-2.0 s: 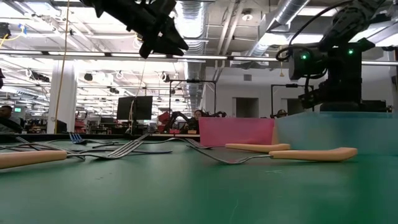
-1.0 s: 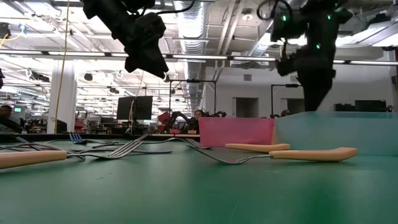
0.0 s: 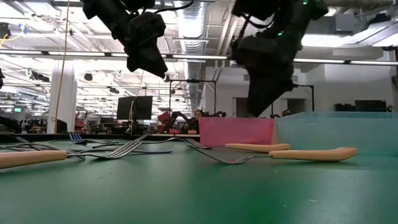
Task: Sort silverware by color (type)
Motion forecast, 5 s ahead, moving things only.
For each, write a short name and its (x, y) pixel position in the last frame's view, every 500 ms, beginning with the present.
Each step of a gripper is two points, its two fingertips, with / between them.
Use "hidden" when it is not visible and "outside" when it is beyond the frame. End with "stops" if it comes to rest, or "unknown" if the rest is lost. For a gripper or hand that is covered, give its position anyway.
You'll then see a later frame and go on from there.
fork with wooden handle: (243, 147) (243, 147) (243, 147) (243, 147) (243, 147) (239, 139) (238, 127) (238, 113) (238, 100) (238, 101) hidden
robot's right gripper: (249, 113)/(254, 116) (243, 135)/(249, 137) (252, 143)/(258, 144) (253, 155)/(259, 155) (262, 157)/(265, 157) (257, 150)/(261, 150) (250, 120)/(253, 121) (250, 108)/(253, 109) (248, 95)/(251, 97) (236, 100)/(240, 101) (238, 122)/(242, 122)

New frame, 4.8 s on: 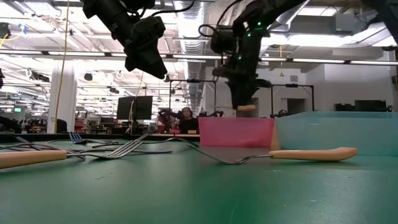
robot's right gripper: (236, 111)/(240, 111) (239, 130)/(244, 130) (233, 140)/(238, 140) (236, 141)/(240, 141) (242, 141)/(246, 141) (238, 131)/(242, 131) (229, 131)/(233, 131) (236, 139)/(240, 140) (239, 138)/(244, 138) (231, 135)/(236, 135) (234, 143)/(239, 143)

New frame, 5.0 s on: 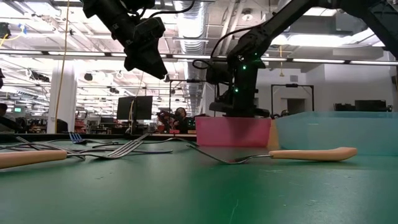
all-metal silver fork: (94, 141) (94, 141) (94, 141) (94, 141) (94, 141) (94, 141) (94, 139) (95, 134) (116, 112) (150, 77) (164, 52)
robot's left gripper: (163, 78)/(166, 74) (163, 78)/(166, 74) (162, 78)/(165, 74) (138, 90)/(138, 86) (110, 114)/(102, 113) (99, 141)/(89, 144) (95, 152)/(90, 153) (110, 142)/(110, 142) (147, 108)/(147, 108) (179, 68)/(180, 68) (188, 4)/(188, 4)
robot's right gripper: (234, 143)/(239, 143) (232, 143)/(241, 143) (225, 122)/(233, 124) (233, 81)/(237, 83) (235, 42)/(238, 46) (237, 34)/(240, 38) (236, 33)/(239, 38) (237, 32)/(240, 37) (237, 27)/(240, 33) (227, 18)/(231, 24) outside

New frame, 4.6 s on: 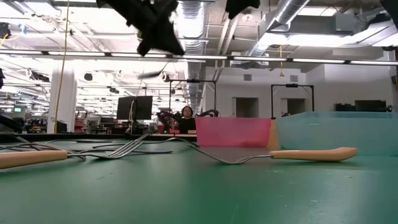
all-metal silver fork: (157, 70) (166, 48) (175, 26) (180, 16) (184, 13) (187, 10) (189, 10) hidden hidden hidden hidden
robot's left gripper: (184, 53)/(184, 53) outside (174, 13)/(175, 12) (176, 9)/(176, 9) (181, 3)/(181, 2) (183, 2)/(183, 1) (185, 0)/outside outside outside outside outside
robot's right gripper: (227, 13)/(230, 19) outside outside outside/(194, 4) (182, 5)/(186, 11) (189, 14)/(191, 18) (192, 18)/(192, 18) (202, 0)/(202, 1) outside outside (198, 8)/(200, 10)

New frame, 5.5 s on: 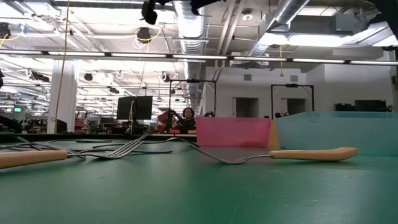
all-metal silver fork: (199, 11) (197, 7) (198, 8) (201, 11) (204, 15) (205, 16) (213, 14) (231, 13) (264, 31) (286, 57) (292, 92)
robot's left gripper: outside outside outside outside (187, 2)/(187, 2) (188, 1)/(188, 1) (189, 2)/outside (185, 6)/outside (161, 1)/outside (156, 5)/outside (156, 6)/(159, 0)
robot's right gripper: (192, 5)/(194, 8) (185, 2)/(190, 7) (187, 11)/(192, 14) (189, 14)/(194, 15) (191, 15)/(194, 15) (193, 17)/(194, 17) (201, 14)/(202, 14) (231, 21)/(231, 21) (269, 27)/(269, 27) (278, 57)/(278, 58) (292, 98)/(293, 99)

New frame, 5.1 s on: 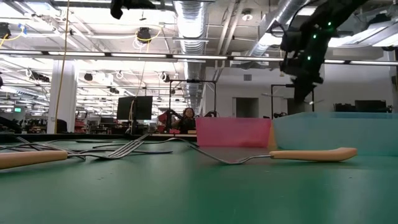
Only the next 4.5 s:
robot's right gripper: (294, 104)/(295, 104) (306, 128)/(306, 128) (315, 140)/(315, 139) (317, 140)/(318, 140) (316, 147)/(316, 146) (314, 148)/(315, 147) (314, 148)/(315, 147) (312, 146)/(314, 145) (308, 138)/(310, 137) (302, 121)/(304, 120)

